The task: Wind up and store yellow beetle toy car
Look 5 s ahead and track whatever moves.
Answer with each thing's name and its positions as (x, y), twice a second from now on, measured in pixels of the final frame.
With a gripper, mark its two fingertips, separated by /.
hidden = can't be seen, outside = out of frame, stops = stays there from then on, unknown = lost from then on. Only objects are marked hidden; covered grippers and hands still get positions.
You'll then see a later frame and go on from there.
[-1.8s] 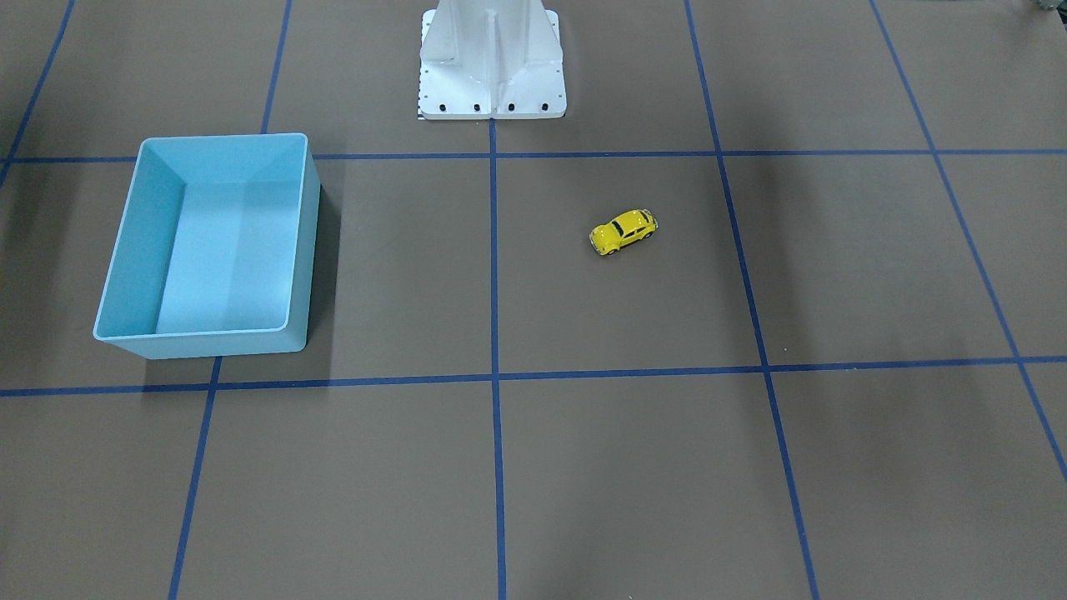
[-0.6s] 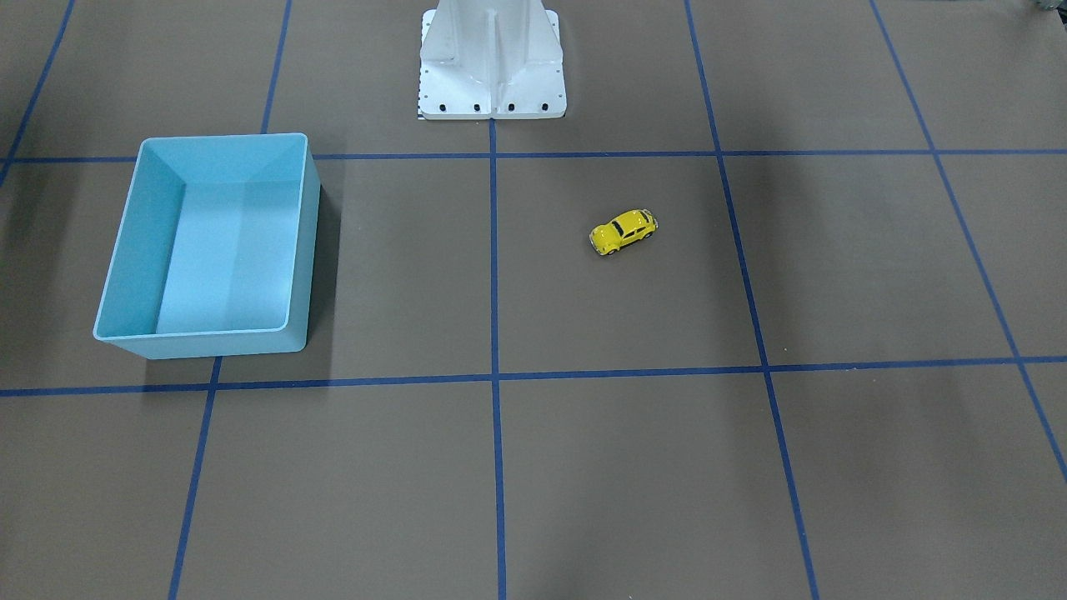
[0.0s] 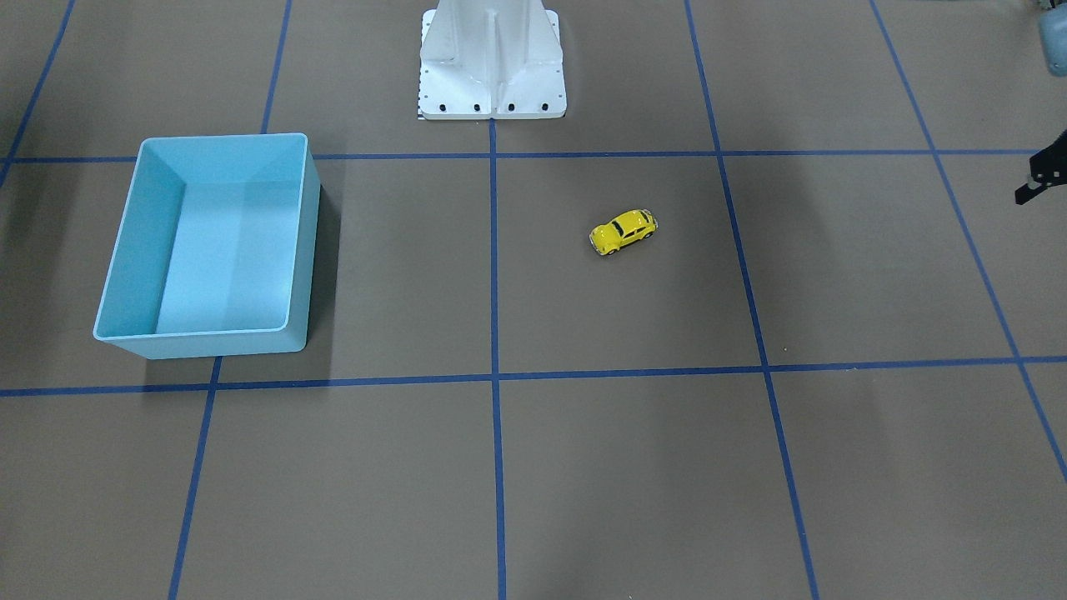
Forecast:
robot's left gripper: outside/(1019, 201) (923, 245)/(866, 206) (737, 240)/(700, 192) (659, 250)/(629, 203) (639, 262)/(614, 216) (630, 255)/(606, 211) (615, 249)/(592, 207) (613, 252)/(590, 210) (616, 254)/(593, 213) (617, 252)/(600, 221) (618, 250)/(605, 227)

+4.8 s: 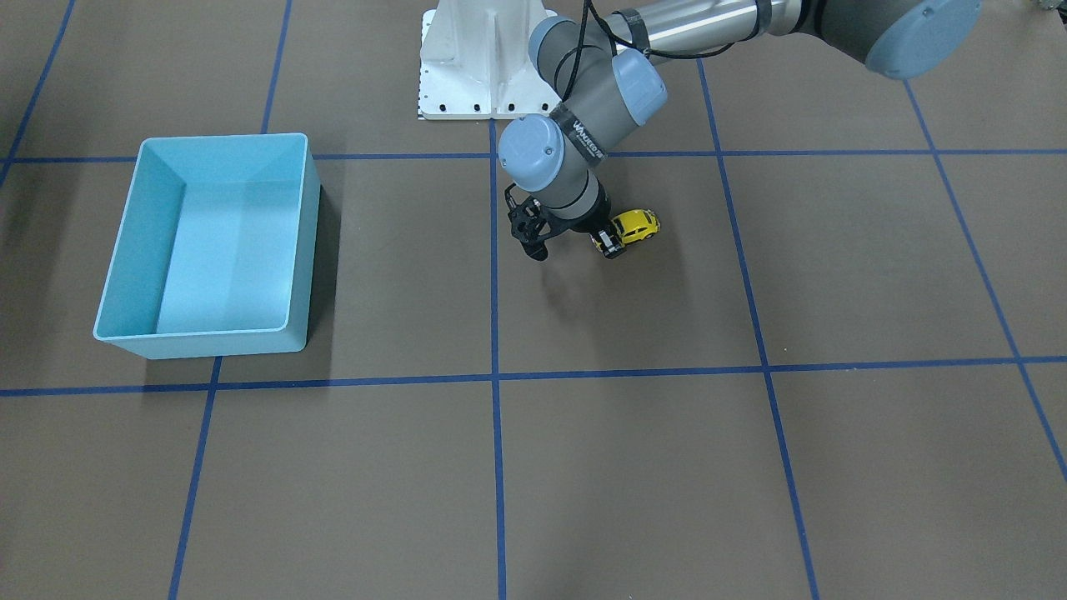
yellow beetle toy car: (627, 232) (659, 242) (689, 255) (711, 276) (734, 297) (741, 301) (745, 300) (757, 297) (772, 293) (786, 290) (800, 286)
robot's left gripper: (617, 249)/(604, 226) (628, 251)/(616, 227) (685, 276)/(678, 248) (717, 307)/(711, 279) (725, 318)/(718, 290) (728, 317)/(722, 290) (731, 316)/(726, 289) (744, 314)/(738, 288) (759, 311)/(753, 284) (774, 303)/(767, 276) (787, 300)/(780, 274)

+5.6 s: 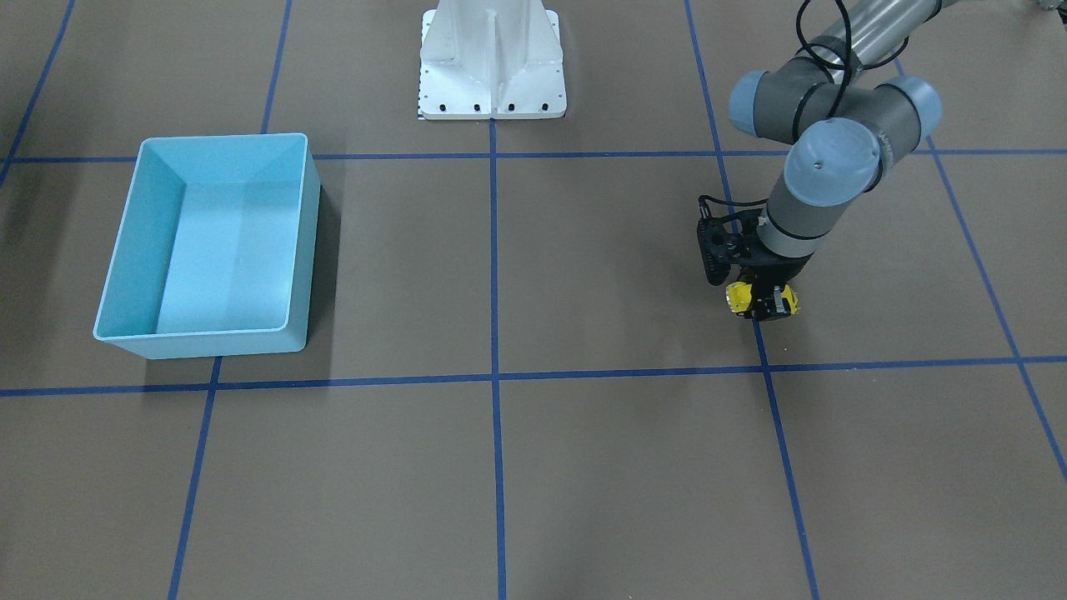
yellow beetle toy car: (762, 300) (751, 302) (740, 304) (738, 304) (746, 302) (755, 300) (763, 298) (770, 297) (776, 296) (782, 294) (789, 293)
robot's left gripper: (752, 316)/(744, 288) (722, 317)/(717, 289) (718, 322)/(713, 294) (724, 322)/(720, 295) (731, 320)/(727, 294) (737, 317)/(733, 290) (746, 315)/(742, 289) (752, 313)/(747, 287) (759, 312)/(754, 286) (763, 310)/(758, 284) (771, 309)/(766, 283)

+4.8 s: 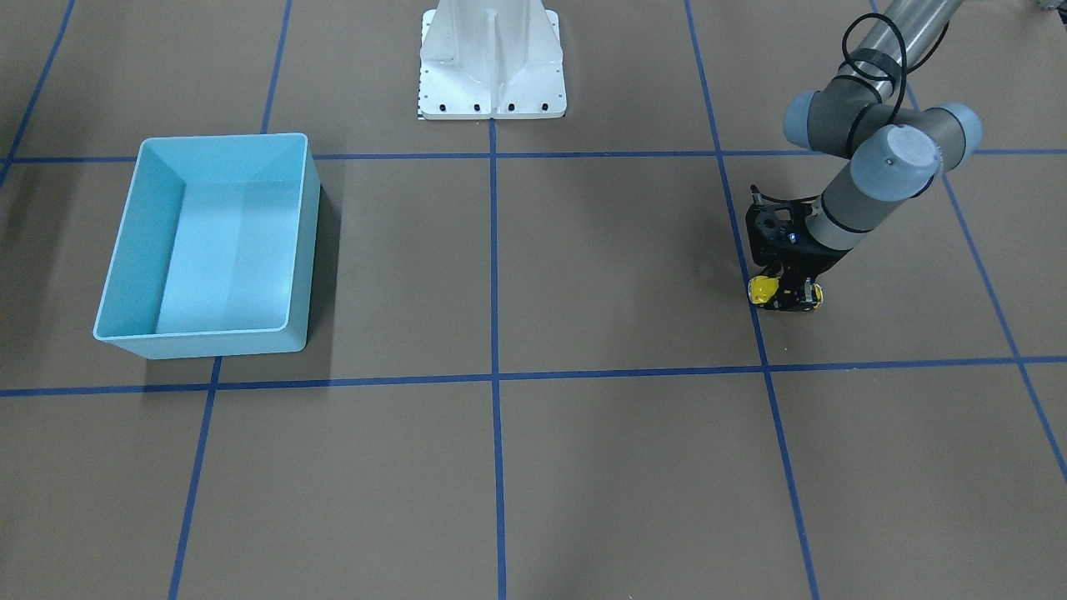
yellow beetle toy car: (785, 293) (793, 292) (801, 290) (759, 286) (634, 271) (492, 253) (362, 237) stops
robot's left gripper: (768, 309)/(763, 284) (775, 308)/(770, 282) (784, 308)/(779, 282) (794, 314)/(786, 270) (835, 327)/(820, 277) (910, 330)/(874, 280) (981, 321)/(925, 281) outside/(1006, 279) outside outside outside
robot's right gripper: outside outside outside outside outside outside outside outside (20, 186)/outside (266, 134)/(191, 172) (337, 151)/(311, 199)

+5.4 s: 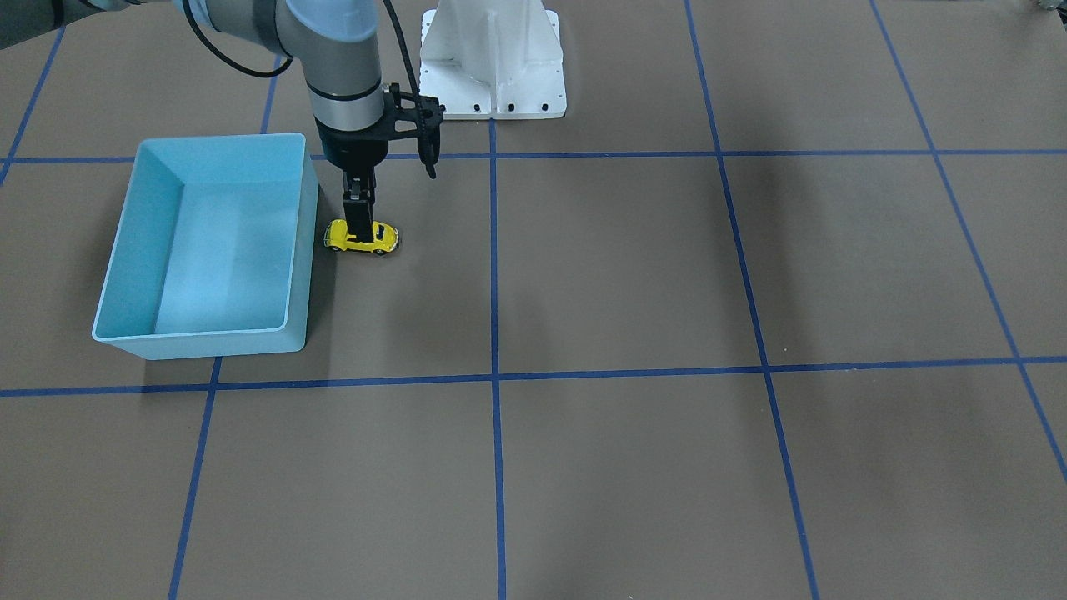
yellow beetle toy car: (362, 237) (362, 237) (362, 237) (362, 237) (362, 237) (362, 237) (364, 226) (366, 215) (338, 202) (265, 186) (245, 195)
robot's right gripper: (365, 189)/(362, 237) (381, 205)/(387, 252) (379, 206)/(376, 253) (363, 206)/(354, 253) (362, 208)/(352, 254) (362, 207)/(354, 252) (361, 216)/(354, 254) (360, 221)/(354, 243) (357, 185)/(348, 211) (266, 166)/(260, 193) (229, 189)/(224, 215)

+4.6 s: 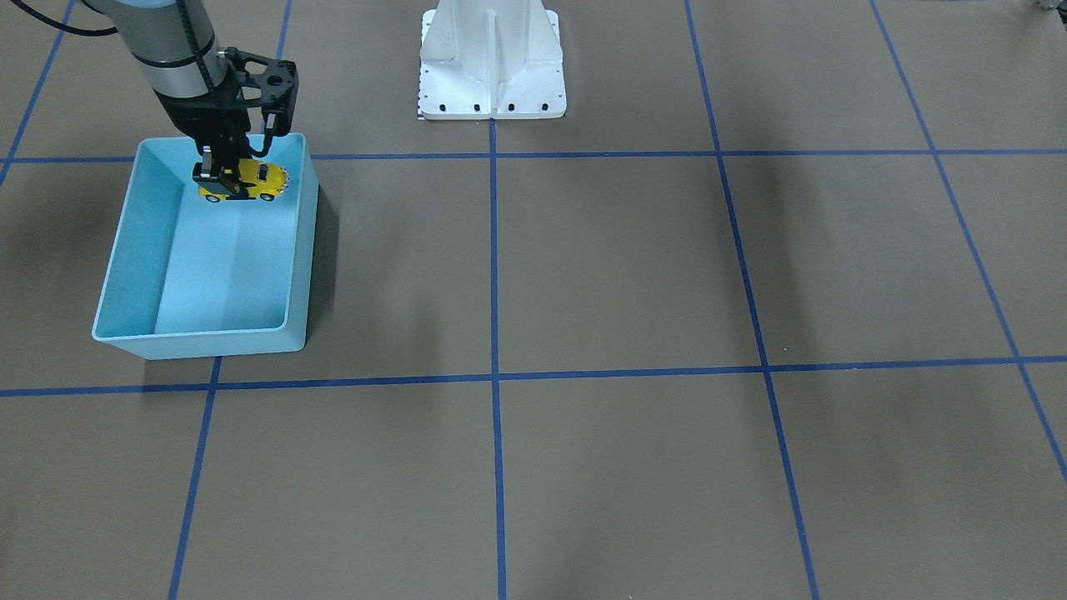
yellow beetle toy car: (243, 182) (246, 201) (248, 220) (250, 240) stops
robot's right gripper: (245, 167)/(240, 194) (234, 204)/(229, 229) (238, 223)/(234, 247) (242, 221)/(238, 246) (229, 188)/(216, 238) (148, 173)/(105, 228) outside outside outside outside outside

